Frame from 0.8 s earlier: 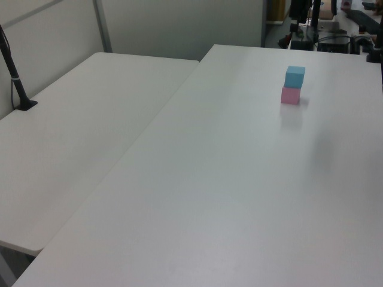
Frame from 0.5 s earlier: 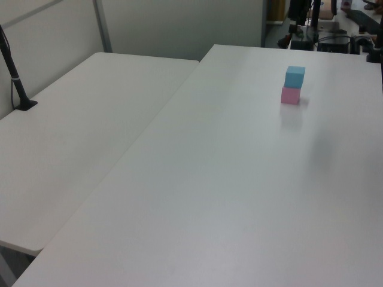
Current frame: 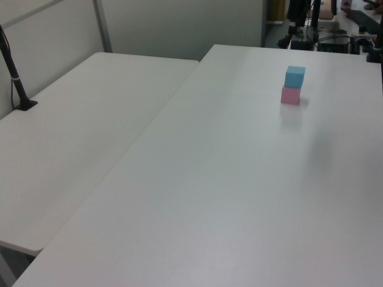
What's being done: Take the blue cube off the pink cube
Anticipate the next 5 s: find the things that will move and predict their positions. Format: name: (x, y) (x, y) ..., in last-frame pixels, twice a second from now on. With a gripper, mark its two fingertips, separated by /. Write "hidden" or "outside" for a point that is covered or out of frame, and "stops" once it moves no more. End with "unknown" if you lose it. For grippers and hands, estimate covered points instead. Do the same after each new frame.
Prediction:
gripper: (301, 27)/(293, 34) (302, 27)/(293, 35) (302, 27)/(293, 35) (302, 28)/(294, 35) (302, 28)/(294, 36) (309, 23)/(301, 32) (318, 17)/(315, 27) (313, 30)/(309, 40) (304, 51)/(300, 61) (300, 61)/(296, 72) (298, 70)/(295, 79)

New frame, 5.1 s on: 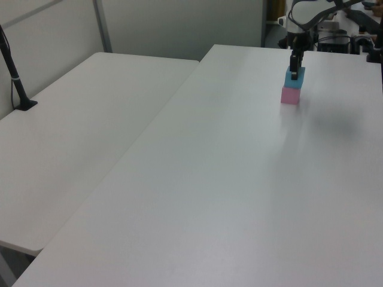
blue cube: (294, 77) (294, 77) (294, 77) (294, 77) (295, 77) (296, 67) (298, 67) (304, 67) (308, 70) (309, 74) (309, 75)
gripper: (298, 71)/(295, 79) (297, 66)/(294, 74) (296, 62)/(293, 71) (297, 65)/(294, 75) (297, 71)/(296, 77) (299, 61)/(297, 67) (298, 61)/(295, 67) (307, 60)/(304, 66) (312, 63)/(309, 69) (312, 64)/(309, 72) (314, 49)/(309, 59)

